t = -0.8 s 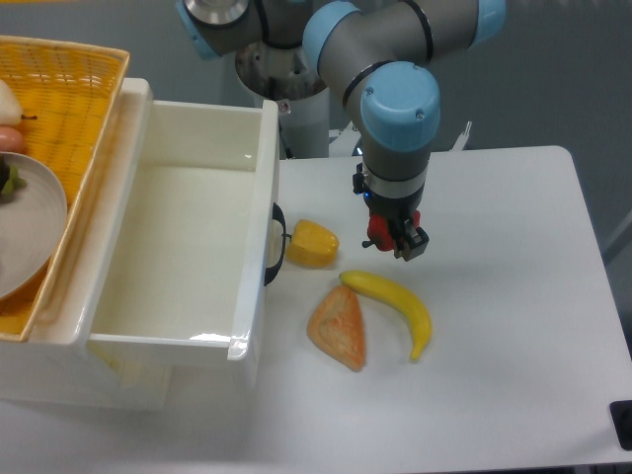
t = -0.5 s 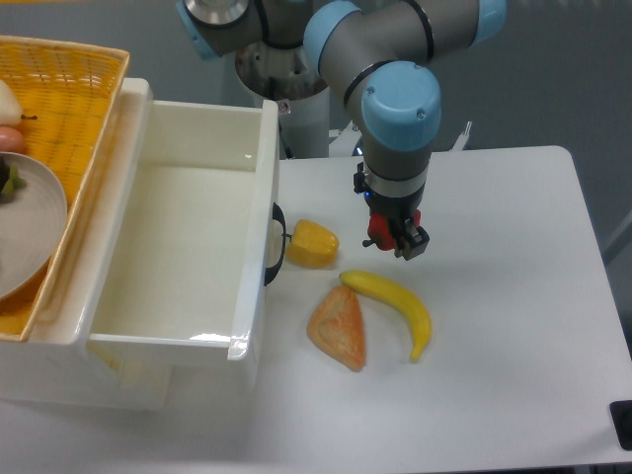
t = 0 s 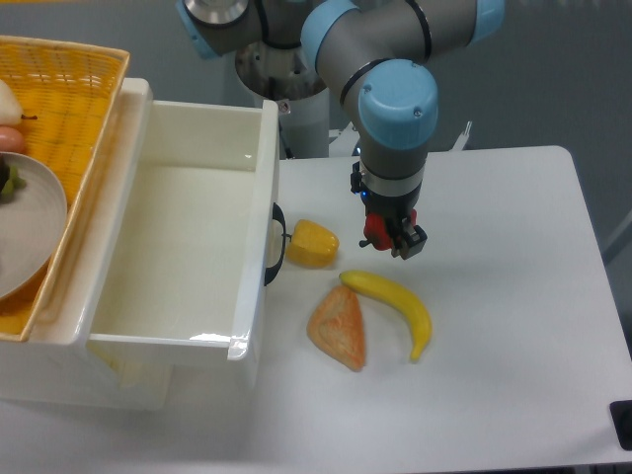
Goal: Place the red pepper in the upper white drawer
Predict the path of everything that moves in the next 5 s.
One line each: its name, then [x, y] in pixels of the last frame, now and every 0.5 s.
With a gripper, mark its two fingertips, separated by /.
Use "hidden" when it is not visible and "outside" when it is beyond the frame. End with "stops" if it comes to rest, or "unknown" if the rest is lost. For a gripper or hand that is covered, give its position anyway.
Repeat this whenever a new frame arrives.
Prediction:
red pepper: [389, 227] [368, 225] [344, 218] [307, 201] [268, 188] [231, 185] [207, 183] [199, 187] [192, 192] [189, 197] [186, 201]
gripper: [391, 252]/[370, 223] [383, 254]/[358, 228] [356, 247]/[325, 222] [329, 225]/[294, 201] [268, 218]/[235, 191] [223, 216]/[194, 186] [218, 214]/[194, 185] [203, 218]/[180, 188] [193, 225]/[173, 194] [185, 230]/[166, 199] [182, 234]/[164, 202]

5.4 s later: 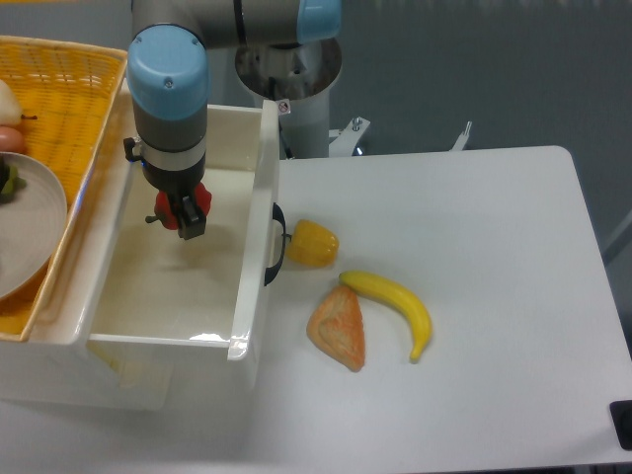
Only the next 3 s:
red pepper: [183, 205] [183, 205] [183, 205] [183, 205] [183, 205] [187, 219] [195, 231]

